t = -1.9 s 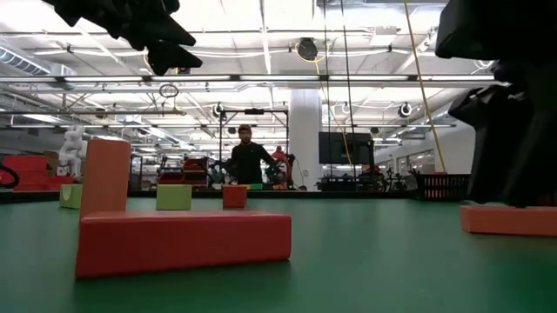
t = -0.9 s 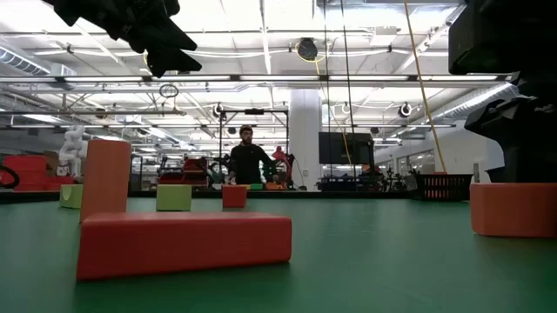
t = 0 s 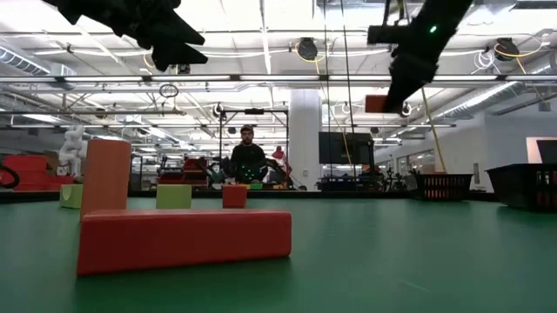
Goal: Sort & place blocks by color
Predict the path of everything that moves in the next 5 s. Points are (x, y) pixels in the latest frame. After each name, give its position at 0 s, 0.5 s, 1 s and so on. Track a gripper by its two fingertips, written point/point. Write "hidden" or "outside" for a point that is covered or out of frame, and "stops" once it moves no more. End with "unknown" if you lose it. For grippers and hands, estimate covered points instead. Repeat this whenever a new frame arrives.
long orange block: (384, 104) (425, 134) (436, 184) stops
green arch block: (75, 197) (75, 197) (75, 197) (75, 197) (75, 197) (75, 197) (76, 197) (95, 197) (135, 185) (169, 153) (259, 84)
robot's left gripper: (207, 60)/(204, 43) (205, 68)/(207, 54) (204, 69)/(206, 56) (176, 109)/(179, 97) (111, 171)/(126, 171) (99, 177)/(89, 174) (90, 181)/(71, 181) (102, 205)/(89, 215) (149, 199)/(150, 199) (186, 156)/(186, 155) (276, 70)/(277, 66)
robot's right gripper: (387, 109)/(387, 107) (427, 138)/(430, 137) (423, 157)/(432, 155) (364, 126)/(371, 137) (321, 66)/(322, 81) (332, 58)/(328, 74) (339, 66)/(334, 82) (357, 79)/(349, 97) (347, 67)/(340, 86) (347, 67)/(340, 86) (353, 81)/(340, 87)

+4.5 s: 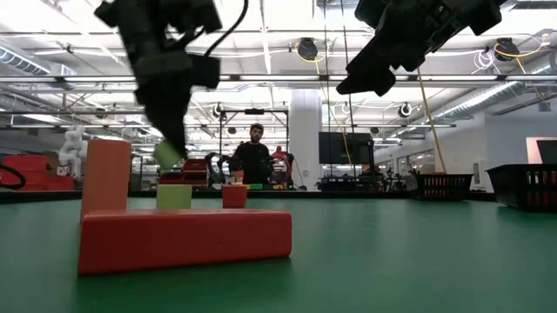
green arch block: (169, 153) (259, 84) (298, 21) (307, 4) (307, 9) (318, 20) (384, 47) (438, 68) hidden hidden hidden
robot's left gripper: (186, 156)/(186, 155) (276, 70)/(277, 66) outside outside outside outside (288, 1)/outside (264, 51)/(264, 40) (265, 52)/(264, 44) (254, 65)/(252, 59) (251, 69)/(249, 62)
robot's right gripper: (347, 67)/(340, 86) (353, 81)/(340, 87) (317, 8)/(310, 5) outside outside (288, 6)/(288, 6) (310, 30)/(309, 31) (494, 66)/(489, 73) outside outside outside

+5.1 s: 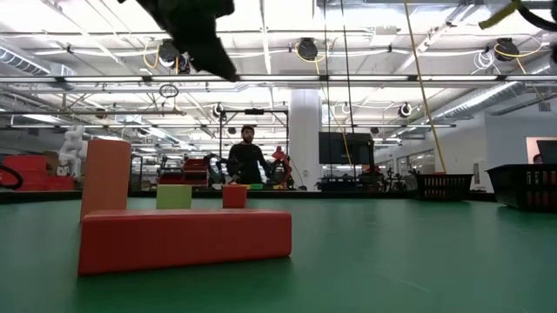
small red cube: (234, 197) (234, 197) (234, 197) (234, 197) (234, 197) (234, 197) (234, 197) (234, 197) (272, 170) (329, 129) hidden
robot's left gripper: (238, 79)/(236, 72) (208, 99)/(206, 93) (213, 103)/(211, 94) (204, 71)/(203, 59) (204, 61)/(201, 49) (209, 47)/(207, 34) (208, 49)/(206, 36) (208, 48)/(205, 35) (205, 53)/(202, 40) (201, 61)/(198, 48) (202, 61)/(199, 49)
robot's right gripper: outside outside/(442, 12) (343, 71)/(340, 90) (271, 104)/(278, 113) (240, 147)/(253, 153) (238, 170)/(249, 171) (233, 176)/(245, 178) (227, 202)/(239, 199) (239, 185)/(243, 183) (408, 128)/(411, 126) (527, 157)/(528, 154)

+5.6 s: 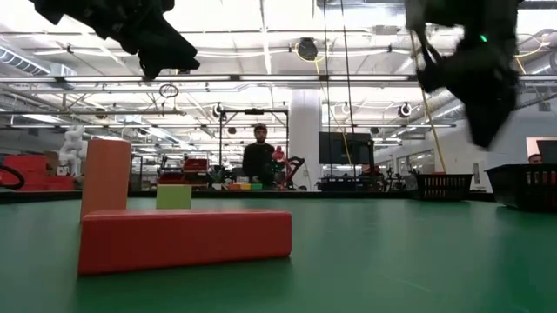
long red block: (184, 239) (184, 239) (185, 239) (185, 238) (215, 190) (254, 126) hidden hidden hidden hidden hidden
robot's left gripper: (200, 65)/(197, 54) (189, 86)/(189, 76) (188, 91)/(189, 82) (170, 99)/(169, 90) (167, 96)/(164, 86) (168, 94)/(166, 84) (168, 94)/(166, 84) (169, 92)/(167, 82) (167, 95)/(165, 85) (175, 86)/(172, 76) (200, 57)/(197, 48)
robot's right gripper: (480, 139)/(491, 144) (376, 53)/(355, 102) (342, 23)/(290, 97) (199, 104)/(185, 147) (226, 210)/(216, 201) (297, 106)/(293, 106) (499, 102)/(502, 99) (537, 144)/(551, 136) (388, 63)/(392, 87) (276, 66)/(283, 88) (265, 79)/(270, 96)

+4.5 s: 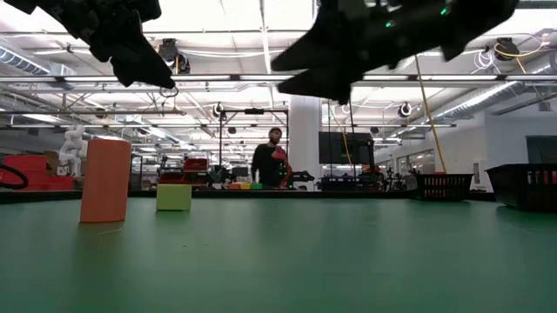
green rectangular block: (174, 197) (174, 197) (174, 197) (174, 197) (174, 197) (174, 197) (179, 197) (184, 197) (190, 197) (353, 118) (451, 70)
robot's left gripper: (175, 86)/(172, 76) (200, 57)/(197, 48) (216, 47)/(215, 37) (218, 46)/(216, 37) (216, 55)/(215, 46) (215, 54)/(214, 45) (215, 55)/(214, 46) (215, 56)/(213, 47) (202, 50)/(200, 40) (199, 54)/(197, 44) (203, 43)/(201, 33)
robot's right gripper: (276, 66)/(283, 88) (265, 79)/(270, 96) (262, 87)/(269, 101) (244, 124)/(252, 132) (187, 155)/(200, 160) (180, 158)/(195, 163) (180, 178)/(195, 179) (177, 184)/(188, 184) (196, 187)/(201, 187) (310, 125)/(307, 131) (553, 21)/(537, 46)

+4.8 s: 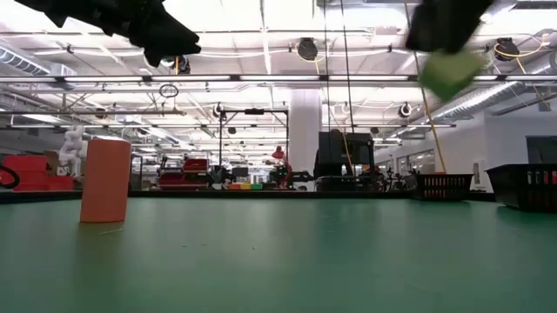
tall orange block: (105, 181) (105, 181) (105, 181) (105, 181) (105, 181) (105, 181) (105, 181) (106, 181) (107, 181) (125, 179) (153, 175)
robot's left gripper: (200, 50)/(199, 40) (206, 30)/(205, 19) (209, 12)/(207, 2) (206, 29)/(205, 18) (201, 70)/(201, 59) (200, 78)/(201, 69) (196, 85)/(198, 76) (200, 79)/(201, 70) stops
robot's right gripper: (429, 50)/(422, 69) outside outside outside (320, 27)/(324, 62) (177, 87)/(195, 107) (124, 123)/(151, 136) (124, 144)/(151, 153) (125, 145)/(154, 156) (117, 126)/(145, 142) (86, 168)/(117, 174)

